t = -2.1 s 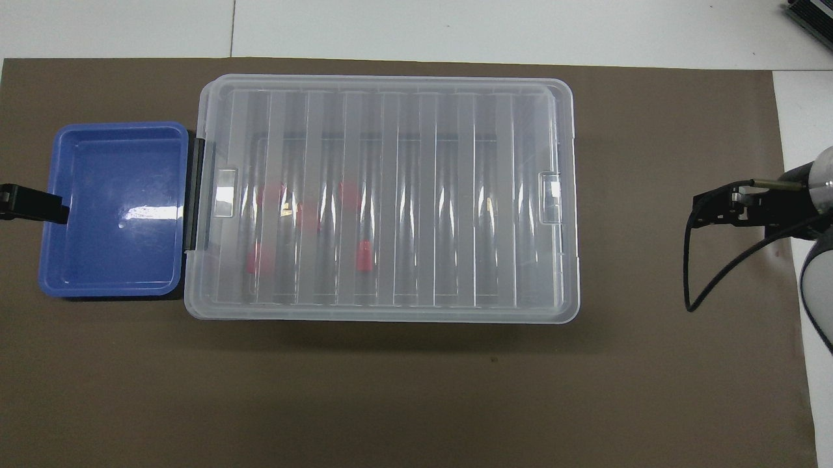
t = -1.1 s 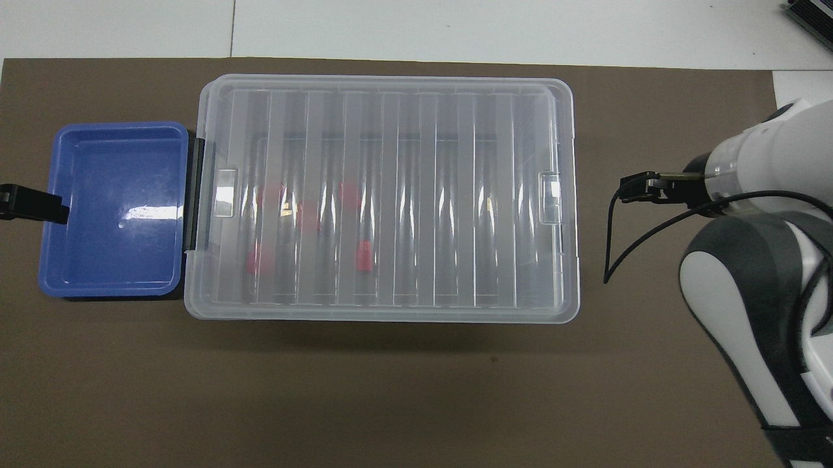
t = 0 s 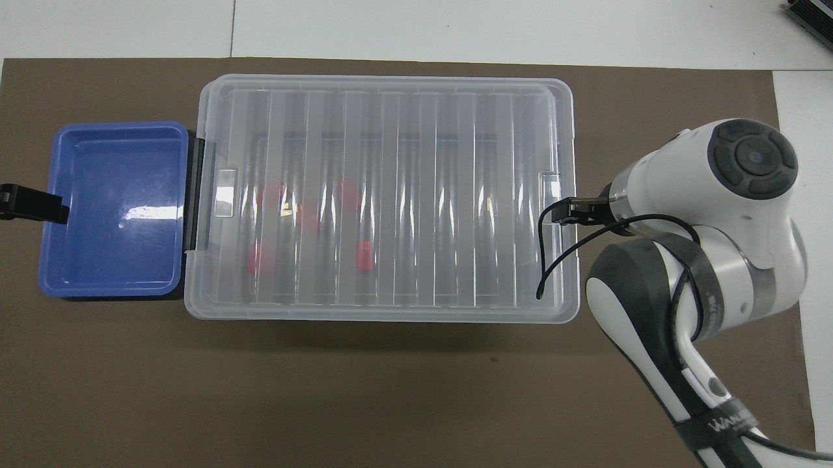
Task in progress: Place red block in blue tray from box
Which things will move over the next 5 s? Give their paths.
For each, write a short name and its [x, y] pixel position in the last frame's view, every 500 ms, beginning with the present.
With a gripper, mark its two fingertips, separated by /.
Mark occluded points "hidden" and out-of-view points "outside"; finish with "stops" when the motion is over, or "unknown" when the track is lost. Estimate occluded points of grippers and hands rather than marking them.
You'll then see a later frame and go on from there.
clear plastic box lid: [384, 198] [385, 198] [414, 198] [468, 199] [505, 200] [526, 200] stops
robot's left gripper: [58, 213]/outside [58, 213]/outside [58, 213]/outside [58, 213]/outside [58, 213]/outside [58, 213]/outside [58, 213]/outside [95, 197]/[21, 201] [227, 180]/[163, 196] [300, 190]/[248, 205] [322, 209]/[277, 223]
robot's right gripper: [620, 220]/[565, 218] [625, 226]/[569, 224] [651, 232]/[594, 231] [700, 231]/[644, 235] [731, 225]/[677, 236] [758, 224]/[704, 238] [762, 215]/[705, 229] [730, 224]/[668, 225] [748, 217]/[678, 209] [765, 210]/[692, 201] [763, 214]/[692, 203]

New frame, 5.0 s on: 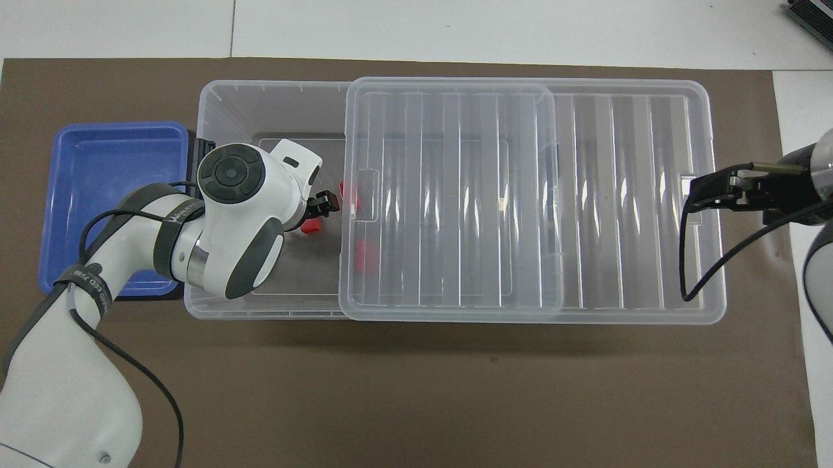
clear plastic box lid: [530, 200] [530, 200] [530, 200] [530, 200] [530, 200] [528, 200] [526, 199] [527, 199] [520, 199] [478, 200] [425, 199]
red block: [308, 217] [308, 217] [301, 217] [236, 194] [130, 187] [72, 178] [89, 186] [108, 190] [116, 198] [119, 202] [121, 204]
robot's left gripper: [322, 209]/[277, 223] [323, 218]/[292, 229] [307, 219]/[291, 225] [246, 187]/[228, 198] [140, 187]/[118, 192] [93, 193]/[73, 193] [91, 195]/[73, 192] [114, 201]/[97, 200] [124, 209]/[107, 209] stops
robot's right gripper: [763, 214]/[692, 203] [763, 216]/[693, 205] [760, 216]/[694, 205] [749, 204]/[737, 201] [741, 199]/[740, 198] [723, 213]/[723, 213] [720, 212]/[719, 212] [724, 205]/[723, 205] [718, 207]/[717, 207] [670, 216]/[669, 216] [610, 222]/[610, 222]

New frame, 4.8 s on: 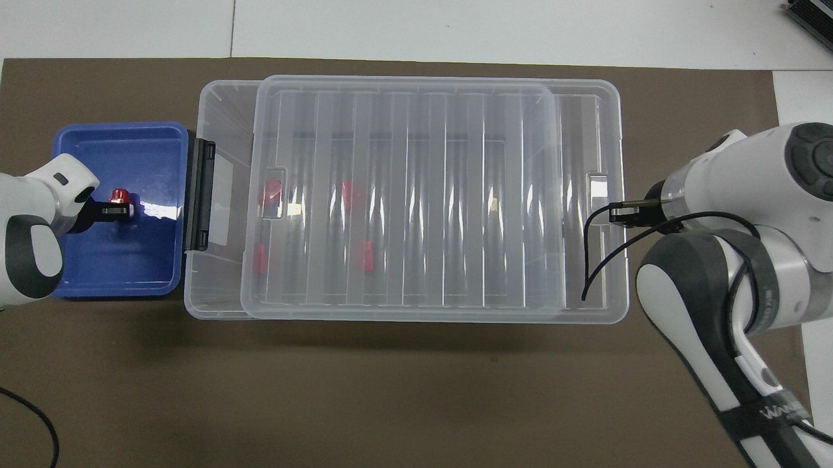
clear plastic box lid: [436, 199] [401, 199] [392, 199] [381, 198] stops
robot's left gripper: [128, 212]/[112, 213] [128, 212]/[112, 213] [132, 212]/[110, 213] [142, 211]/[96, 213] [107, 191]/[56, 193] [77, 196]/[15, 194] [84, 211]/[16, 203] [84, 215]/[15, 205] stops
robot's right gripper: [627, 219]/[626, 219] [592, 225]/[591, 226] [584, 225]/[584, 225] [577, 220]/[577, 220] [637, 225]/[636, 225] [703, 211]/[663, 208] [752, 203]/[684, 196] [765, 209]/[695, 201] [764, 218]/[694, 209] stops

